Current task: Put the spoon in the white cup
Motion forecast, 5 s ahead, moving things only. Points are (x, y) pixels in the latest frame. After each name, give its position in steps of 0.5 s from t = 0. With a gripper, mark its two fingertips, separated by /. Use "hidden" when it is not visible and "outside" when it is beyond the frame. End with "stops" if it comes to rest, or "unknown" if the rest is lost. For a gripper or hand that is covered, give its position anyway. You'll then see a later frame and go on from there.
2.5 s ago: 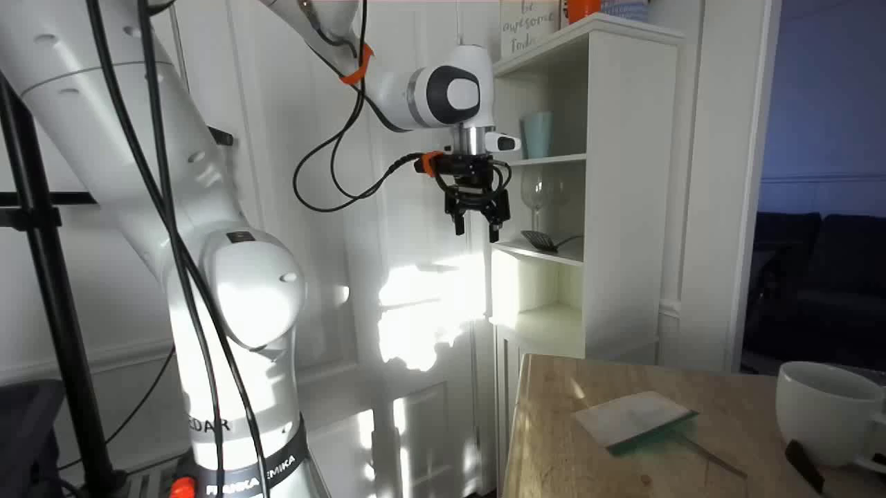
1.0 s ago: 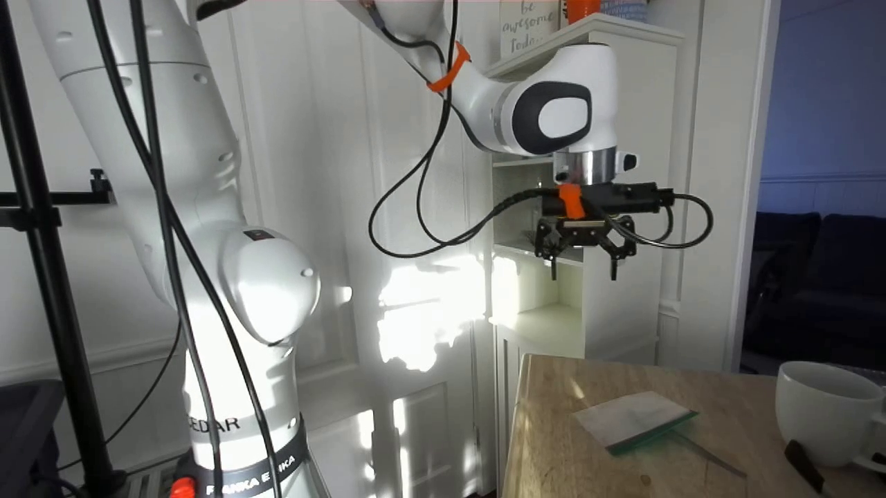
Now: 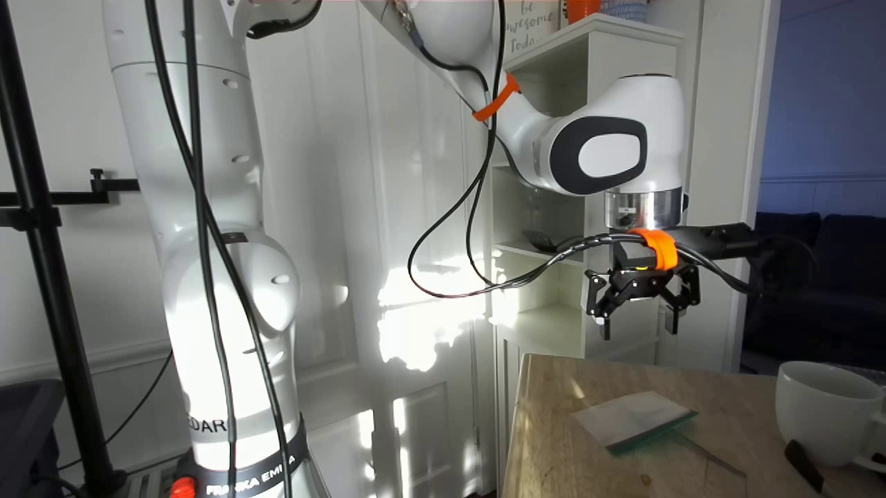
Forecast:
metal spoon: (694, 447) (694, 447) (694, 447) (694, 447) (694, 447) (694, 447) (694, 447) (694, 447) (694, 445) (716, 422) (739, 398)
clear zip bag with green seal: (635, 421) (635, 421) (635, 421) (635, 421) (635, 421) (635, 421) (635, 421) (635, 421) (635, 421) (642, 429) (648, 437)
gripper: (669, 332)/(609, 338) (667, 336)/(607, 342) (678, 370)/(619, 371) (709, 392)/(651, 395) (724, 405)/(672, 413) (712, 416)/(671, 424) (698, 421)/(668, 430) (699, 431)/(674, 440) (700, 441)/(683, 448) (698, 440)/(696, 441) (747, 402)/(745, 403)

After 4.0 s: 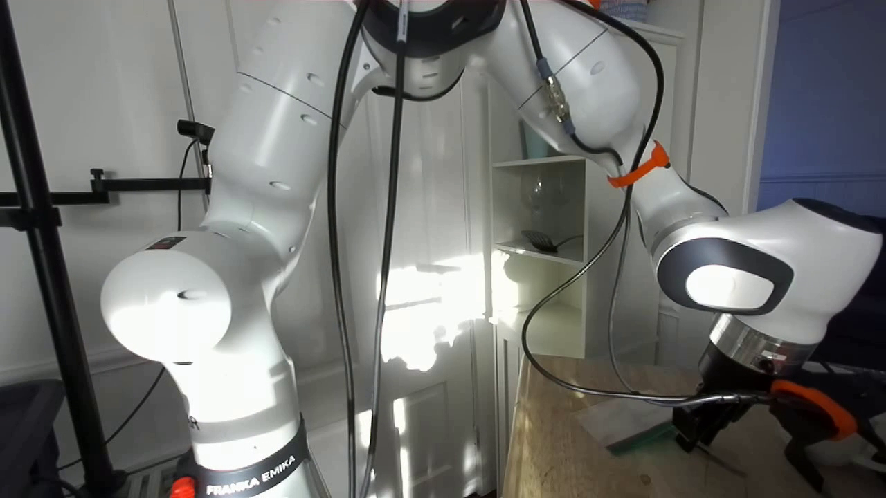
metal spoon: (694, 445) (716, 422) (739, 398) (762, 373) (785, 346) (808, 319) (828, 352) (835, 376) (831, 395) (831, 405) (830, 411)
clear zip bag with green seal: (635, 421) (642, 429) (648, 437) stops
gripper: (700, 441)/(683, 448) (698, 440)/(696, 441) (747, 402)/(745, 403) (763, 373)/(761, 373) (779, 330)/(776, 330) (819, 313)/(817, 314) (844, 350)/(841, 350) (848, 374)/(845, 374) (841, 390)/(838, 390) (840, 388)/(831, 390) (861, 364)/(812, 379)

